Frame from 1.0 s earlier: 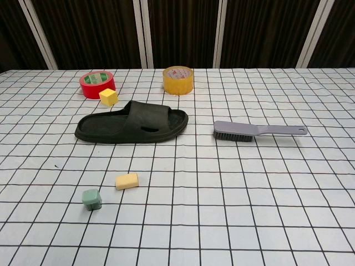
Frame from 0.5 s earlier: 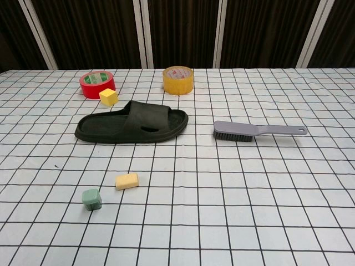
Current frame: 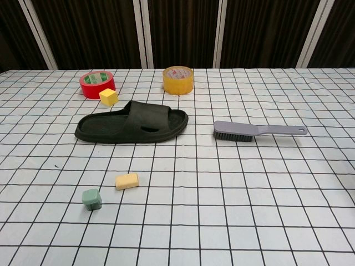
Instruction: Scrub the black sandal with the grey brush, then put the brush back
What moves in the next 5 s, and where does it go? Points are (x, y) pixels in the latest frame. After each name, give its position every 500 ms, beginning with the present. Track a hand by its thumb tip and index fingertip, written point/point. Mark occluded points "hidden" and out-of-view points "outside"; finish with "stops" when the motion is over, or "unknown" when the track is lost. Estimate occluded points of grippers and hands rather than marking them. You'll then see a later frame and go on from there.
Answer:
grey brush: (260, 131) (260, 131) (260, 131) (260, 131) (260, 131) (260, 131) (261, 131) (259, 129) (249, 122) (217, 108) (178, 99)
left robot hand: outside outside outside outside outside outside outside outside outside (30, 138)/(61, 96) (72, 138)/(99, 108)
right robot hand: outside (303, 155)/(281, 120) (264, 140)/(246, 113) (243, 137)/(229, 115) (240, 137)/(227, 118) (240, 137)/(229, 120) (241, 136)/(232, 121) (240, 136)/(232, 121) (230, 129)/(221, 113) (199, 115)/(189, 100) (161, 105)/(152, 90)

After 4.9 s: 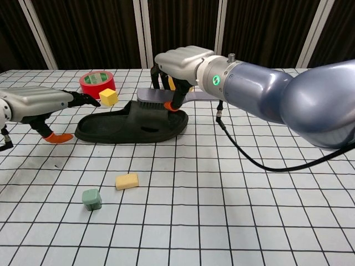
grey brush: (183, 98) (161, 101) (154, 105) (162, 108) (185, 106) (163, 112) (151, 115) (182, 108) (211, 102) (279, 113) (311, 131)
left robot hand: (72, 136)/(99, 105) (70, 147)/(96, 117) (69, 151)/(93, 121) (71, 150)/(94, 121) (72, 150)/(95, 121) (73, 150)/(96, 122) (72, 150)/(96, 122) (72, 155)/(98, 122) (73, 163)/(103, 121) outside outside
right robot hand: (165, 105)/(156, 89) (145, 107)/(137, 91) (136, 111)/(129, 95) (143, 113)/(137, 98) (164, 112)/(158, 98) (145, 117)/(138, 102) (134, 121)/(126, 105) (163, 114)/(155, 97) (192, 108)/(184, 90) (259, 119)/(252, 99) (291, 137)/(282, 117)

